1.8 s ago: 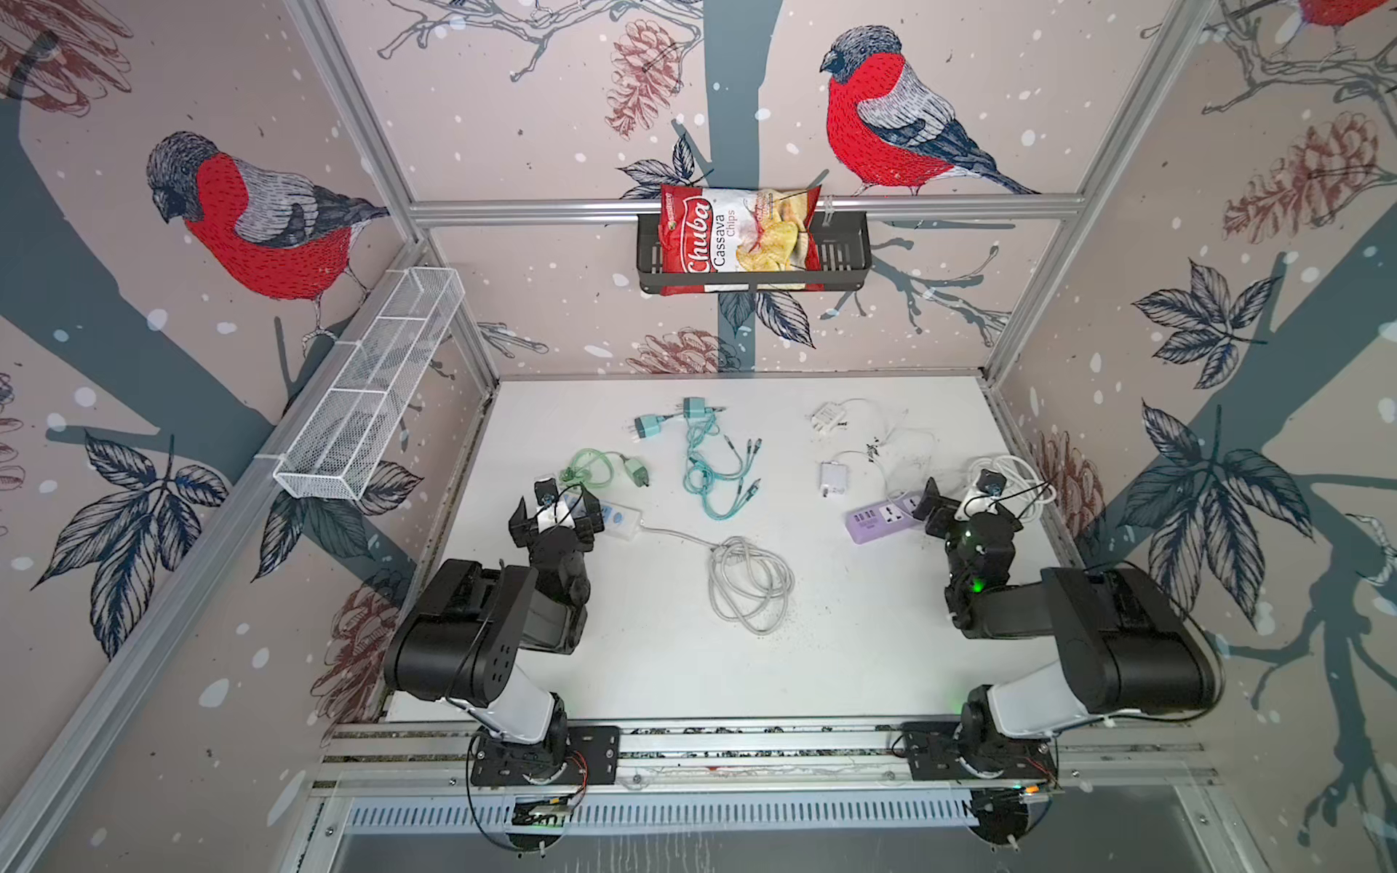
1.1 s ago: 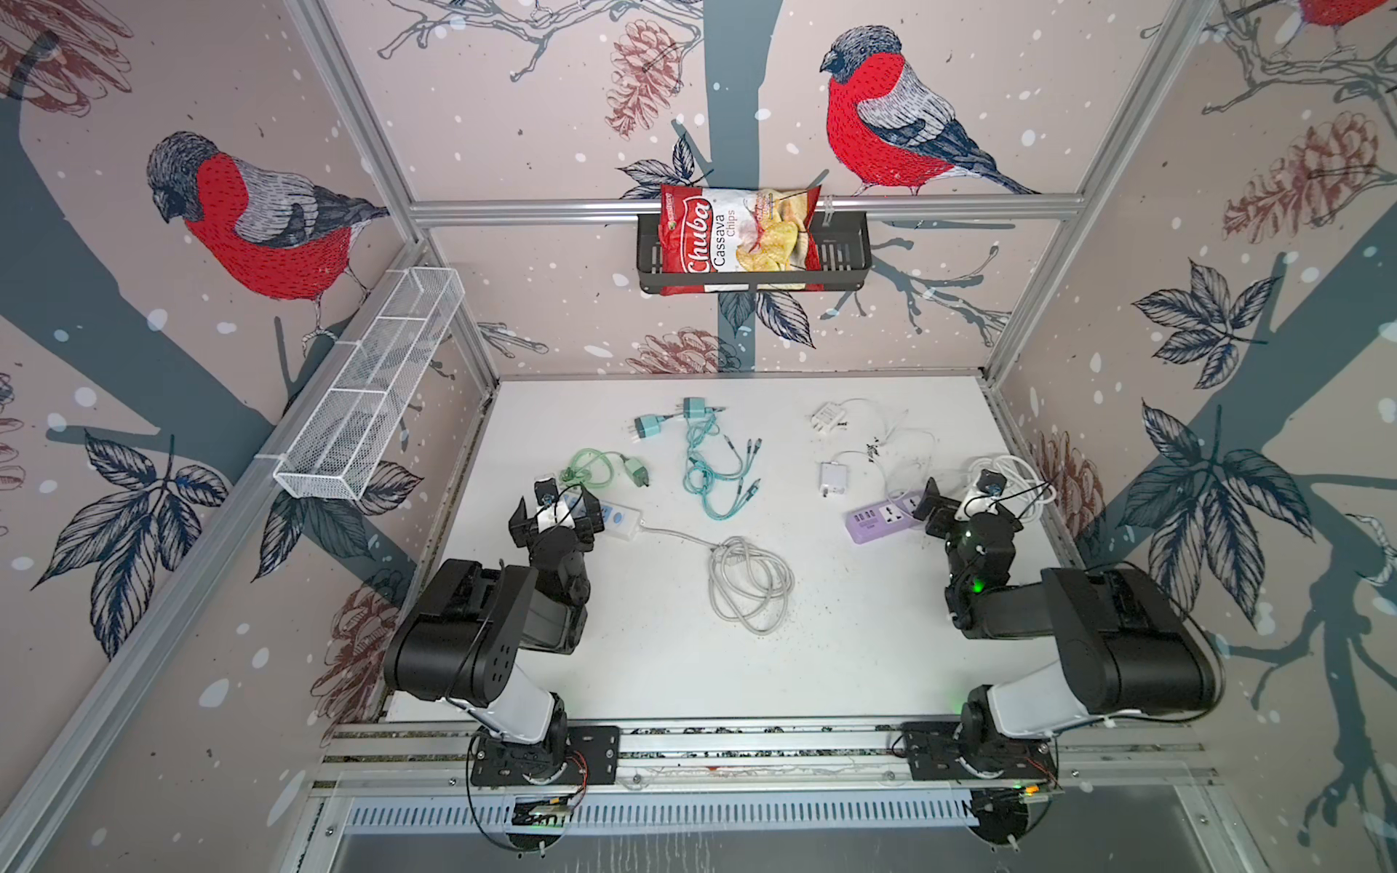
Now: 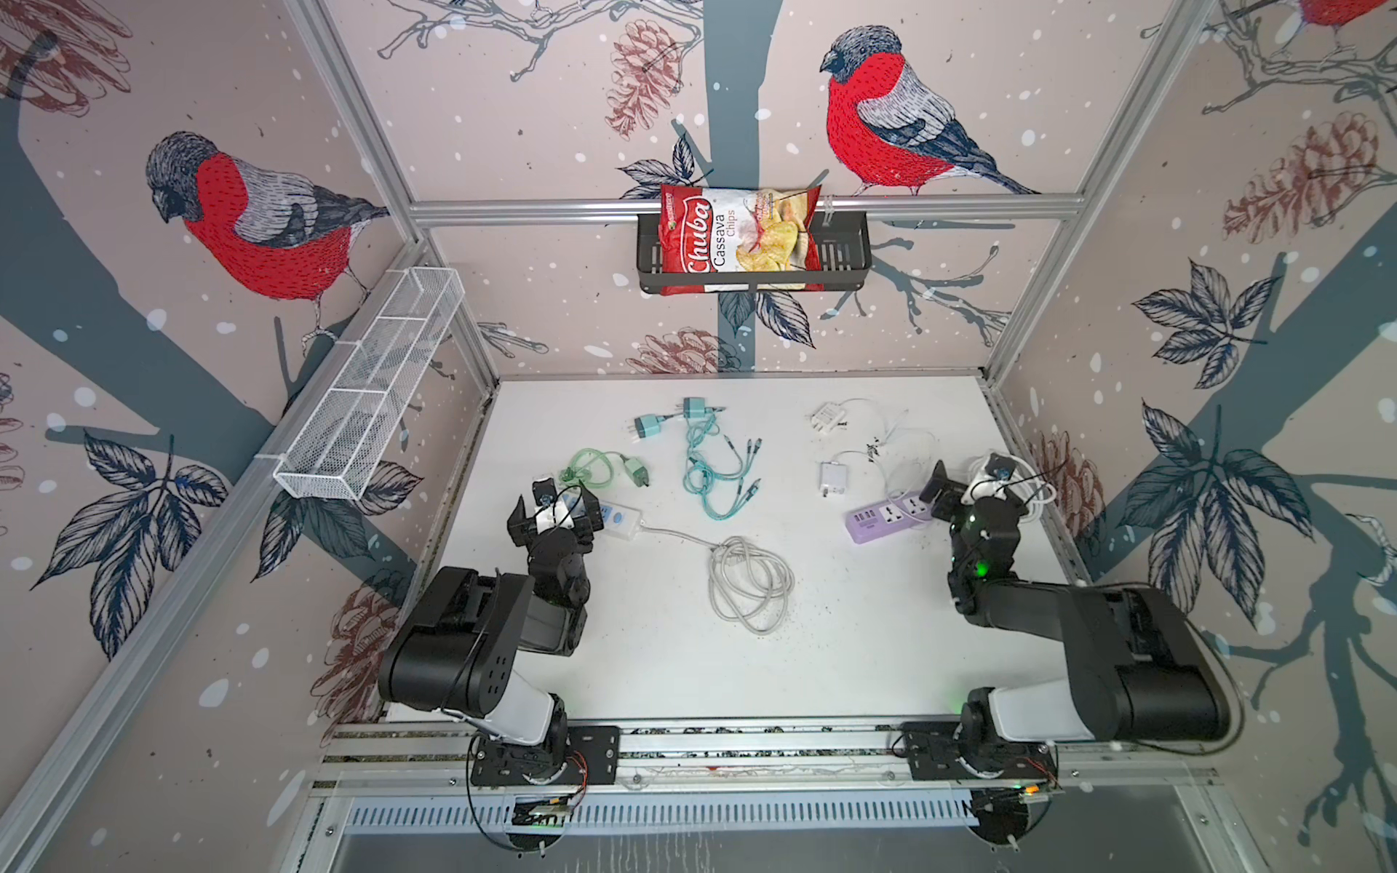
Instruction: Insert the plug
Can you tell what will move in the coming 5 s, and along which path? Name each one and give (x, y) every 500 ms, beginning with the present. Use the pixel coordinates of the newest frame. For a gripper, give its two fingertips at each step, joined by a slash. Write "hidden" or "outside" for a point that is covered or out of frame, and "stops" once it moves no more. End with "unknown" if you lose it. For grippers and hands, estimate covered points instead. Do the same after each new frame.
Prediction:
purple power strip: (886, 517) (886, 517) (886, 517) (886, 517) (886, 517) (886, 517) (882, 529) (860, 560) stops
robot's left gripper: (524, 499)/(579, 485) (536, 455)/(594, 444) (554, 503)/(608, 484) (545, 522)/(595, 498) (553, 528)/(601, 502) (557, 528)/(604, 503) (565, 533)/(612, 508) (597, 531)/(642, 512) (649, 534)/(694, 526) (763, 556)/(808, 575) (814, 561)/(854, 587)
robot's right gripper: (940, 463)/(994, 480) (931, 423)/(984, 443) (893, 471)/(941, 495) (889, 495)/(938, 520) (899, 512)/(945, 537) (904, 497)/(943, 518) (890, 498)/(923, 515) (853, 536)/(887, 552) (853, 526)/(894, 551) (893, 539)/(934, 566) (885, 546)/(917, 571)

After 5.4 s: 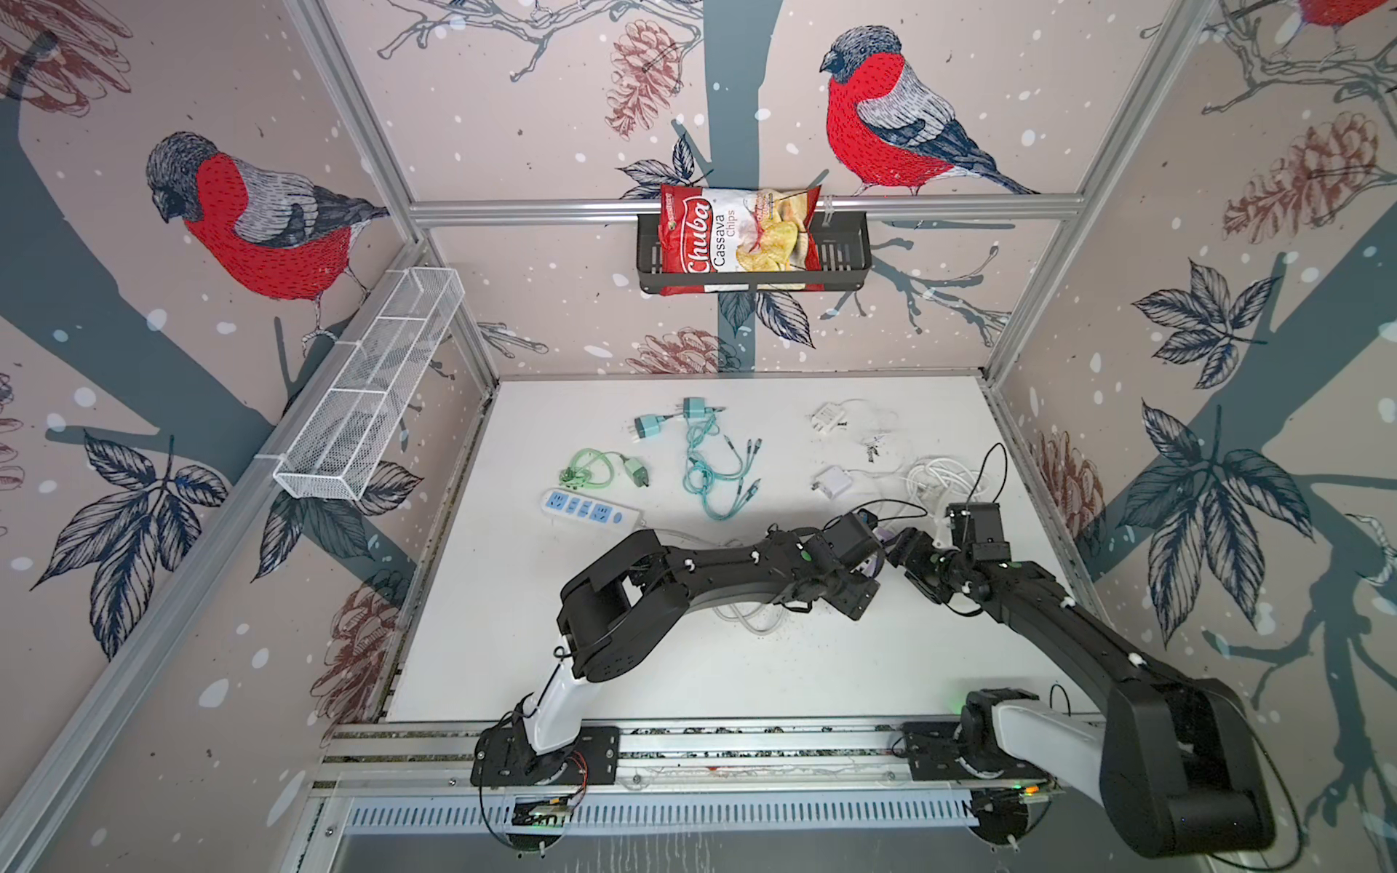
purple power strip: (856, 565) (856, 565) (856, 564) (854, 560) (844, 557) (829, 561) stops
robot's left gripper: (830, 568)/(868, 595) (826, 572)/(861, 597) (819, 578)/(851, 601) (820, 578)/(849, 600) (822, 577)/(845, 594) (796, 581)/(818, 598) (790, 581)/(815, 601) (797, 518)/(831, 540) (816, 459)/(847, 474) (816, 470)/(847, 484) (816, 477)/(848, 488)
robot's right gripper: (881, 548)/(906, 572) (877, 543)/(896, 564) (882, 535)/(894, 551) (890, 525)/(894, 530) (901, 502)/(902, 503) (930, 514)/(931, 515) (934, 502)/(949, 520) (942, 508)/(959, 526) stops

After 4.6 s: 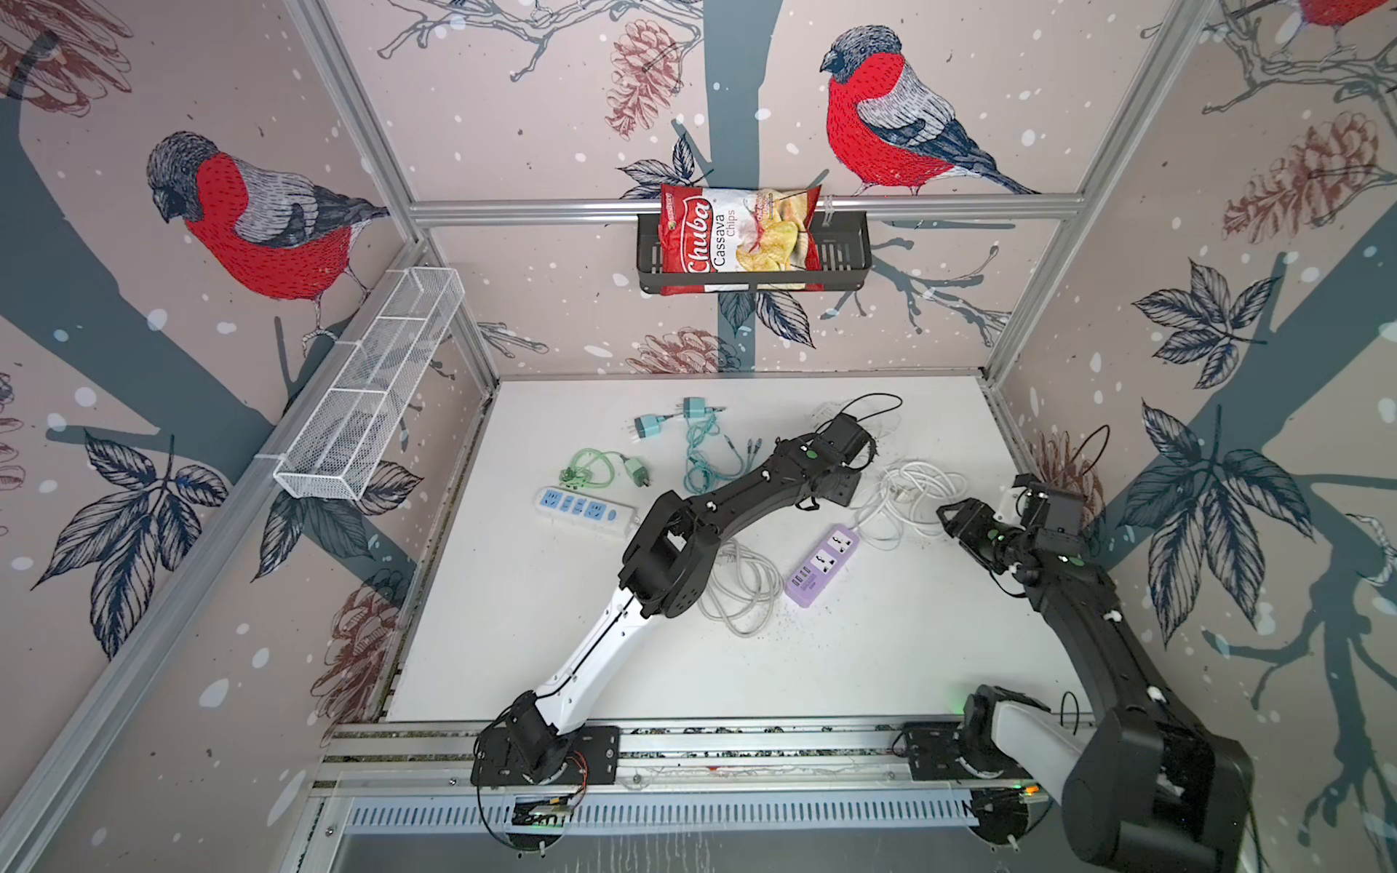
robot's left gripper: (815, 472)/(847, 485) (818, 477)/(850, 487) (820, 480)/(848, 488) (820, 480)/(844, 486) (812, 465)/(837, 473) (790, 475)/(815, 489) (811, 469)/(833, 488) (823, 481)/(843, 504) stops
robot's right gripper: (940, 510)/(960, 530) (939, 510)/(959, 529) (939, 508)/(959, 527) (939, 508)/(958, 527) (943, 484)/(961, 501) (885, 468)/(900, 479) (868, 467)/(884, 476) (864, 472)/(881, 478) (858, 469)/(879, 475) (835, 478)/(854, 481) (835, 493)/(855, 495)

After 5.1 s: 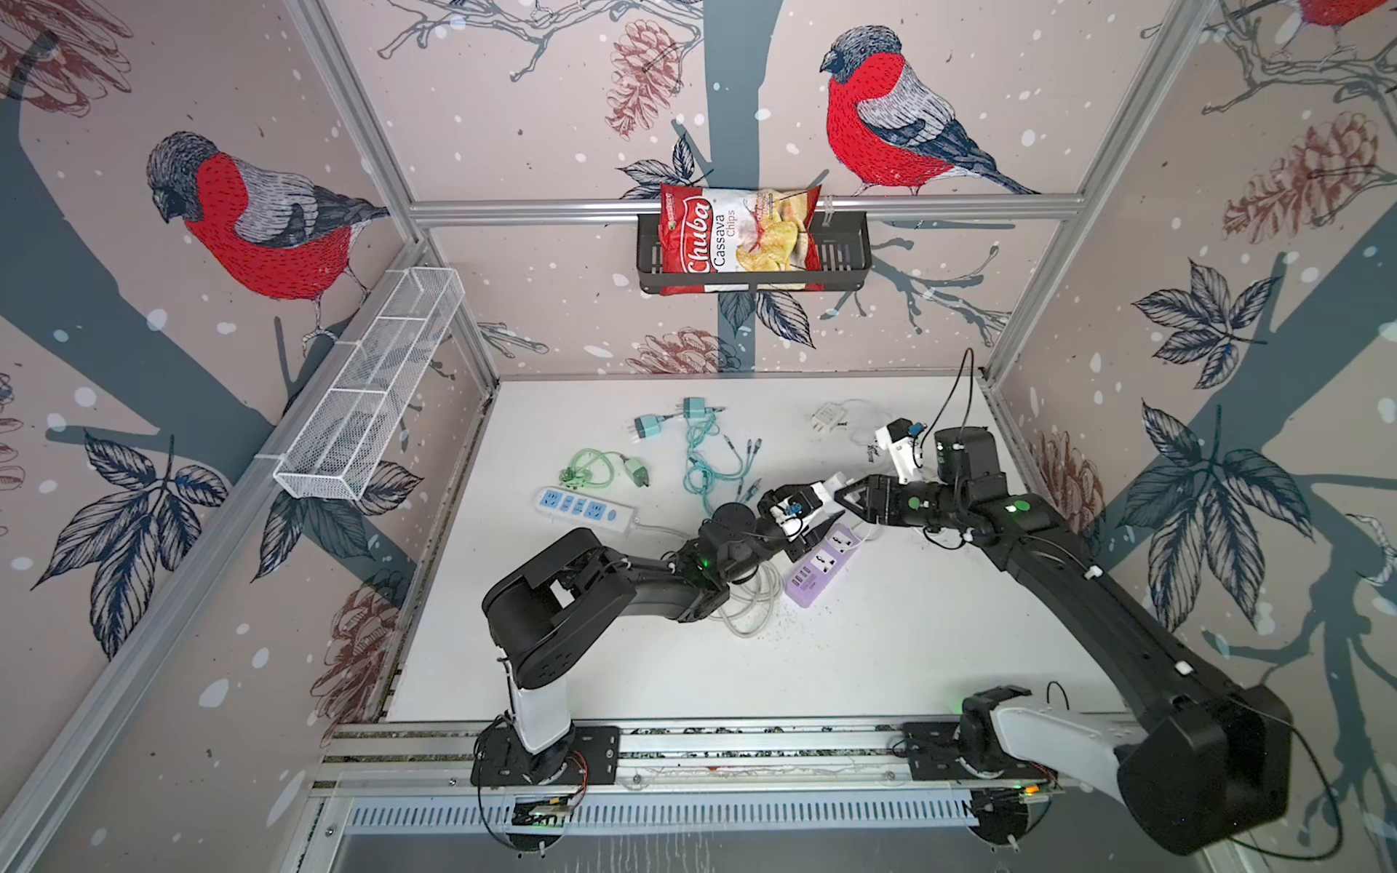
white square charger plug: (836, 493) (836, 493) (837, 492) (841, 491) (855, 496) (867, 518) (860, 525) (853, 531) (852, 533) (856, 533) hidden
robot's left gripper: (824, 484)/(842, 511) (827, 487)/(844, 513) (829, 488)/(847, 515) (824, 485)/(846, 518) (793, 483)/(822, 518) (748, 498)/(782, 528) (752, 525)/(782, 552) (778, 560)/(803, 583) (780, 576)/(805, 599) (791, 577)/(815, 601) (762, 553)/(787, 571)
robot's right gripper: (836, 496)/(854, 498) (833, 491)/(849, 493) (837, 499)/(848, 499) (842, 497)/(852, 497) (862, 494)/(874, 496) (866, 520)/(880, 522) (858, 536)/(872, 536) (852, 545)/(867, 545) (853, 539)/(867, 539) stops

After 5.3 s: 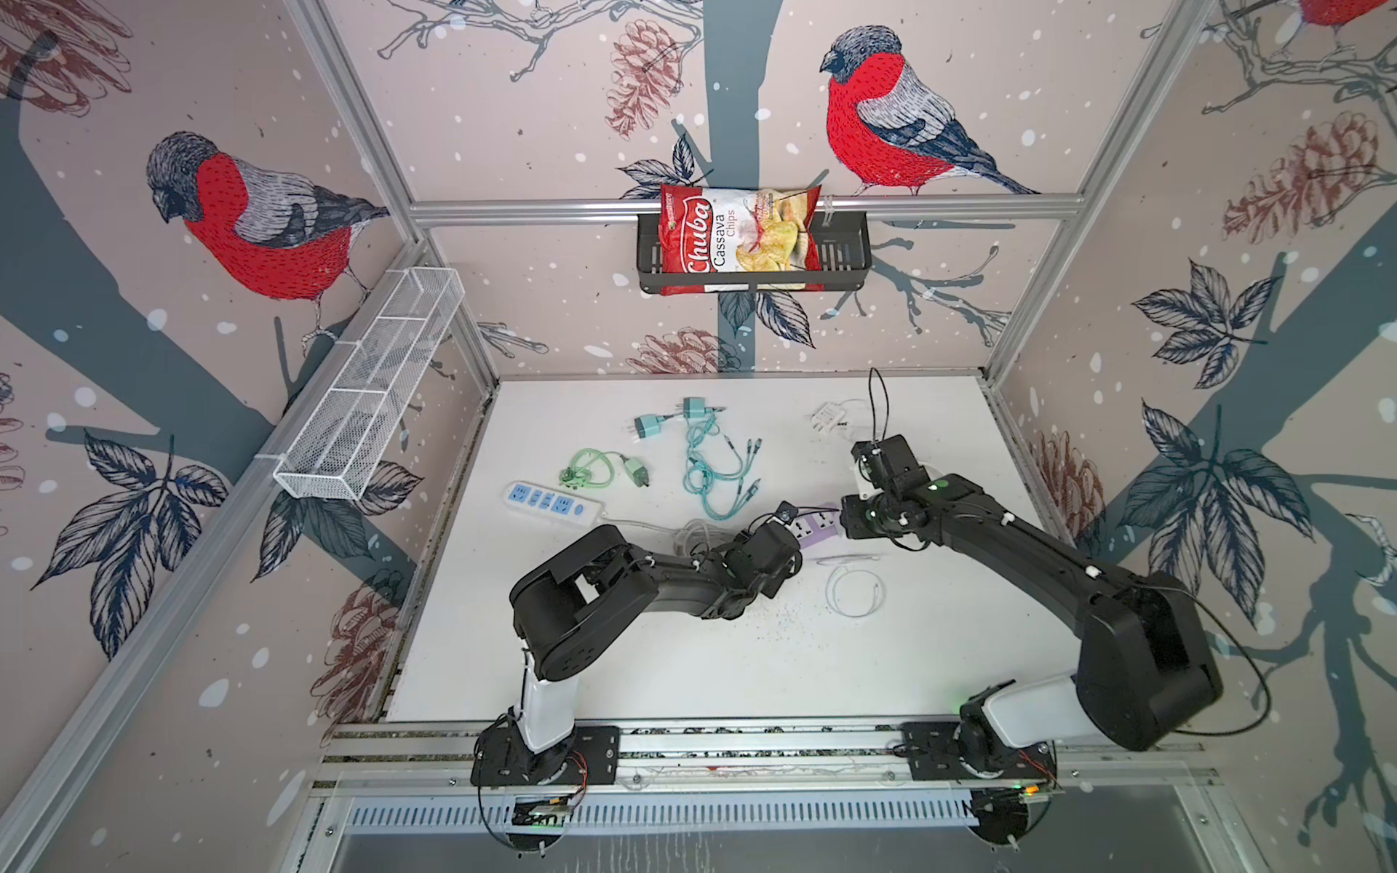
robot's left gripper: (755, 542)/(781, 559) (753, 535)/(781, 554) (747, 530)/(776, 549) (742, 527)/(772, 545) (740, 523)/(771, 541) (738, 524)/(769, 542) (733, 519)/(765, 536) (730, 517)/(762, 534) (726, 516)/(759, 533) (733, 489)/(770, 507) (717, 486)/(756, 502)
robot's right gripper: (842, 521)/(856, 520) (821, 516)/(834, 513) (828, 518)/(841, 515) (826, 514)/(839, 511) (830, 522)/(843, 518) (829, 524)/(842, 520) (826, 525)/(839, 521) (825, 523)/(838, 520) (821, 527)/(844, 523) (848, 486)/(878, 487) (851, 406)/(876, 414)

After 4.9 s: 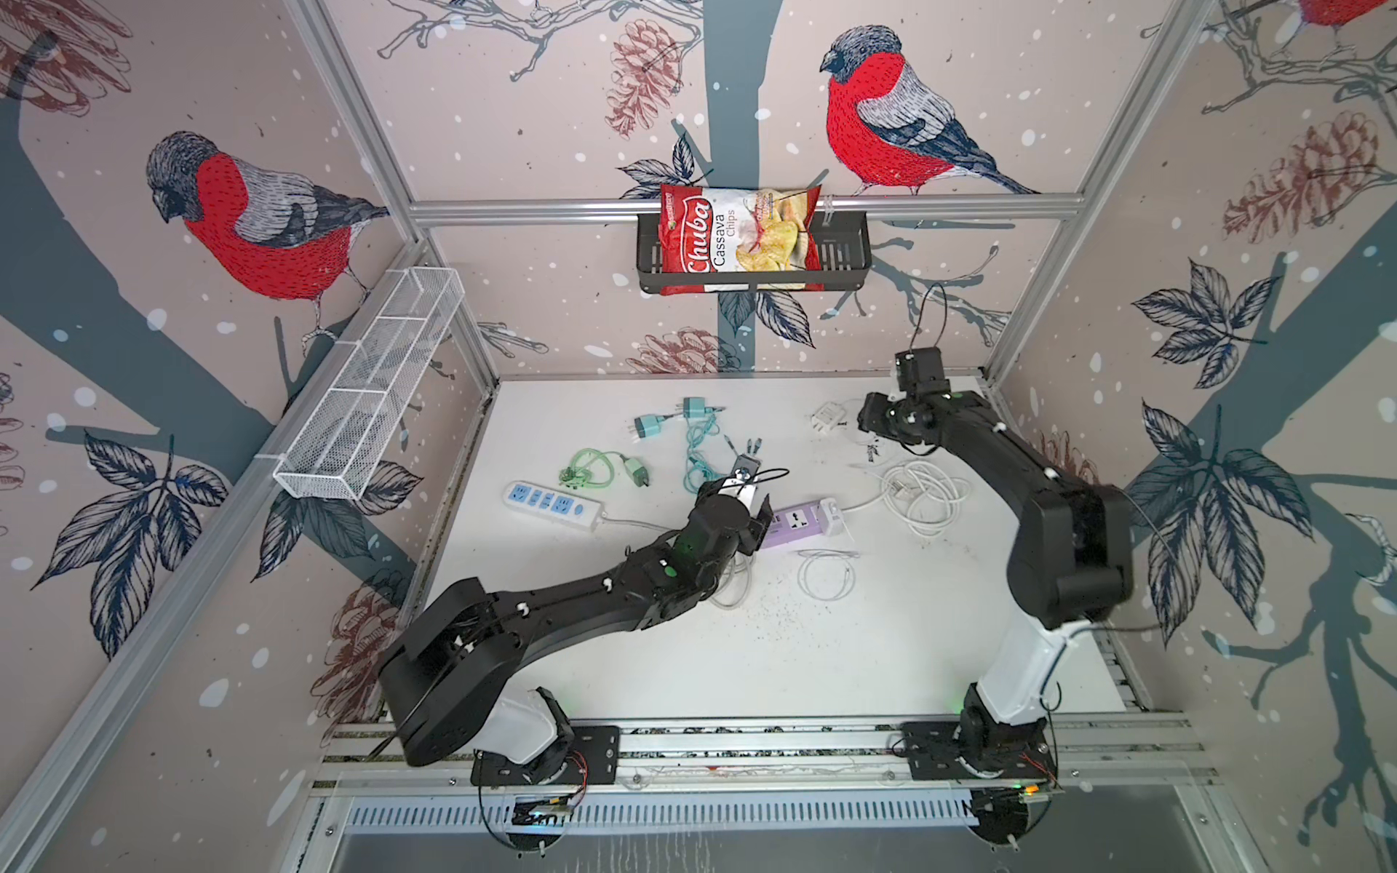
small white plug with cable: (823, 419) (823, 419) (822, 420) (821, 425) (814, 437) (801, 457) (788, 478) (790, 456) hidden hidden hidden
robot's left gripper: (728, 482)/(765, 498) (679, 507)/(722, 521) (676, 514)/(719, 527) (678, 520)/(720, 533) (677, 522)/(720, 535) (686, 510)/(727, 523) (720, 485)/(758, 500) (764, 465)/(798, 482) (775, 473)/(807, 486) stops
robot's right gripper: (858, 417)/(884, 425) (836, 390)/(857, 398) (827, 402)/(849, 408) (820, 405)/(841, 412) (809, 408)/(828, 415) (792, 441)/(811, 448) (784, 462)/(805, 472) (795, 439)/(815, 453) (819, 430)/(839, 444) (855, 437)/(875, 452) (862, 440)/(881, 454)

